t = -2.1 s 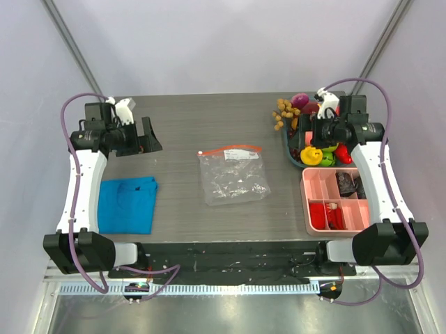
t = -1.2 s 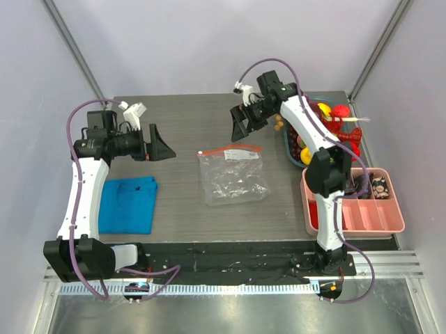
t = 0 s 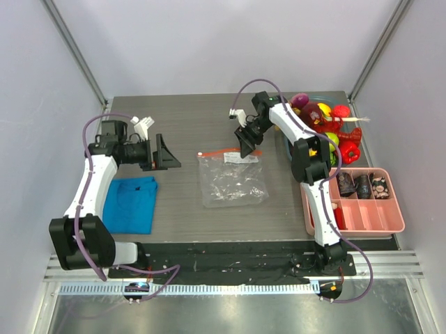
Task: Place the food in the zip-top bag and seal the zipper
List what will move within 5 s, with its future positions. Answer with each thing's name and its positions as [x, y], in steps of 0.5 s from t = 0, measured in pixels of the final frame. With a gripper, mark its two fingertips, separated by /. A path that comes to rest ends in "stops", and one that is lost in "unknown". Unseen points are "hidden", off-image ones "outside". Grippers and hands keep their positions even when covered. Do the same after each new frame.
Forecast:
clear zip-top bag with orange zipper: [233, 178] [224, 161] [217, 147] [212, 170] [208, 175] [203, 172] [190, 160] [191, 161] [197, 161] [199, 158] [199, 152]
robot's left gripper: [167, 167]/[181, 164] [166, 155]/[179, 153] [153, 134]/[171, 135] [176, 143]/[190, 154] [197, 153]/[204, 165] [199, 158]/[199, 158] [181, 150]/[181, 150] [195, 157]/[195, 157] [208, 155]/[208, 155] [212, 155]/[213, 155] [185, 148]/[186, 148]
robot's right gripper: [241, 158]/[245, 152] [242, 138]/[242, 138] [232, 156]/[232, 156] [230, 167]/[230, 167] [226, 172]/[226, 172] [229, 175]/[229, 175] [225, 139]/[241, 113] [236, 150]/[245, 153] [224, 156]/[230, 162] [216, 156]/[221, 162] [233, 159]/[233, 159]

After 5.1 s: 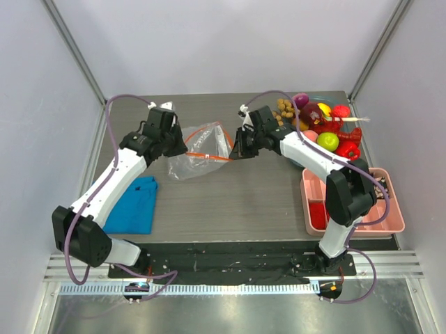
clear zip-top bag with orange zipper: [199, 151] [205, 159] [204, 164] [206, 161] [207, 156] [206, 154] [206, 154] [209, 155] [218, 156] stops
dark red apple: [311, 113] [311, 113] [311, 113] [311, 113] [311, 113] [311, 113] [311, 111] [297, 107] [246, 123] [220, 150] [220, 162]
robot's left gripper: [184, 148]/[185, 148] [195, 157]/[195, 156] [197, 156]/[197, 156] [202, 149]/[202, 149] [202, 147]/[202, 147] [201, 145]/[201, 145] [201, 145]/[202, 145] [204, 145]/[204, 145] [213, 145]/[213, 145] [213, 144]/[213, 144] [217, 145]/[217, 145]
robot's right gripper: [233, 158]/[233, 158] [241, 154]/[241, 154] [236, 147]/[254, 140] [292, 103]/[315, 100] [305, 109]/[328, 105] [300, 112]/[322, 109] [300, 115]/[317, 112] [299, 103]/[316, 99] [232, 140]/[241, 127] [225, 161]/[234, 146] [233, 156]/[245, 140]

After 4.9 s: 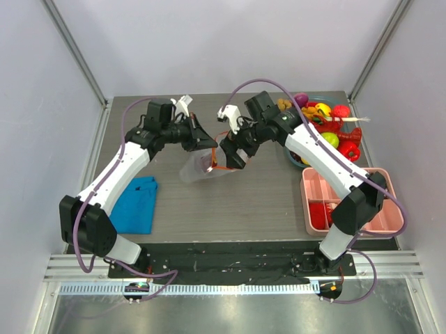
clear zip-top bag with orange zipper: [213, 158] [225, 160] [225, 161] [225, 161] [224, 161] [224, 161] [224, 161] [224, 161] [224, 162] stops
dark red apple: [216, 161] [226, 165] [226, 166] stops
yellow toy pepper: [311, 156] [311, 156] [311, 156] [311, 156] [311, 156] [311, 156] [311, 156] [311, 156] [298, 145] [248, 139] [229, 159]
robot's right gripper: [228, 167]/[239, 148] [285, 107]/[305, 100] [303, 144]/[322, 138] [301, 160]/[322, 153] [300, 160]/[321, 152] [301, 164]/[323, 156] [300, 161]/[323, 154] [302, 160]/[321, 155] [289, 145]/[308, 139] [237, 134]/[250, 121] [222, 158]/[237, 142]

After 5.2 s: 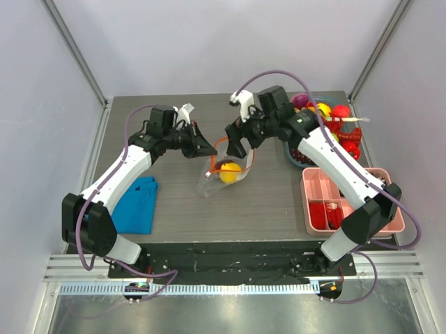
yellow toy pepper: [230, 173] [220, 177] [213, 181] stops
green apple: [328, 142] hidden [328, 142] [328, 142] [328, 143] [309, 133] [263, 125] [228, 162] [226, 176] stops
robot's right gripper: [229, 151]/[245, 135] [302, 135]/[324, 129] [319, 144]/[342, 136] [320, 142]/[342, 133] [317, 147]/[338, 139] [319, 140]/[337, 133] [251, 132]/[262, 119] [231, 159]/[242, 139] [282, 127]/[302, 118] [299, 142]/[320, 134] [299, 144]/[319, 137]

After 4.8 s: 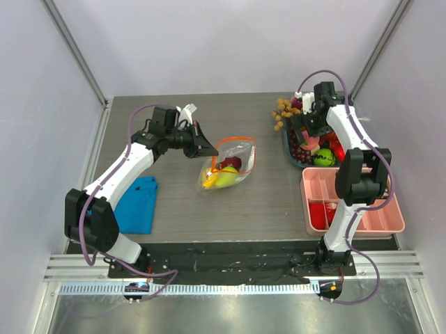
clear zip-top bag with orange zipper: [227, 165] [227, 165] [227, 166] [227, 166] [226, 166] [225, 166] [226, 173] [229, 188] [226, 182] stops
dark red apple: [231, 165] [231, 165] [231, 166] [231, 166] [231, 166] [231, 165] hidden [252, 201] hidden [238, 186] [238, 186]
yellow toy pepper: [211, 179] [210, 178] [210, 178] [210, 178] [208, 179] [208, 179] [209, 189] [213, 210] [210, 202] stops
green apple: [226, 177] [226, 177] [226, 178] [226, 178] [225, 179] [225, 179] [227, 185] [231, 201] [227, 203] stops
pink peach: [308, 140] [309, 141] [309, 131] [245, 131] [234, 168] [235, 170] [237, 174] [238, 182] [223, 182] stops
robot's right gripper: [298, 144]/[319, 136] [300, 146]/[320, 139] [301, 135]/[319, 129] [242, 142]/[252, 127] [232, 166]/[243, 145] [250, 177]/[254, 152] [240, 183]/[240, 183] [230, 162]/[230, 162] [233, 200]/[231, 182] [269, 123]/[284, 110] [294, 125]/[309, 112]

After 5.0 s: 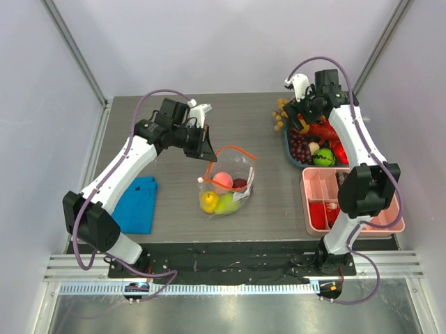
orange-brown oval fruit: [300, 125] [300, 126] [289, 118] [277, 109] [240, 158] [233, 200] stops
purple onion: hidden hidden hidden hidden [300, 100] [300, 100] [300, 100] [300, 100] [300, 100] [300, 100] [309, 81]
robot's right gripper: [293, 126]/[309, 113] [294, 133]/[307, 120] [296, 133]/[305, 124] [289, 113]/[299, 103] [234, 164]/[238, 150] [255, 112]/[270, 100] [299, 81]/[321, 81] [295, 91]/[316, 91] [290, 100]/[310, 99] [291, 102]/[306, 101] [300, 86]/[317, 85]

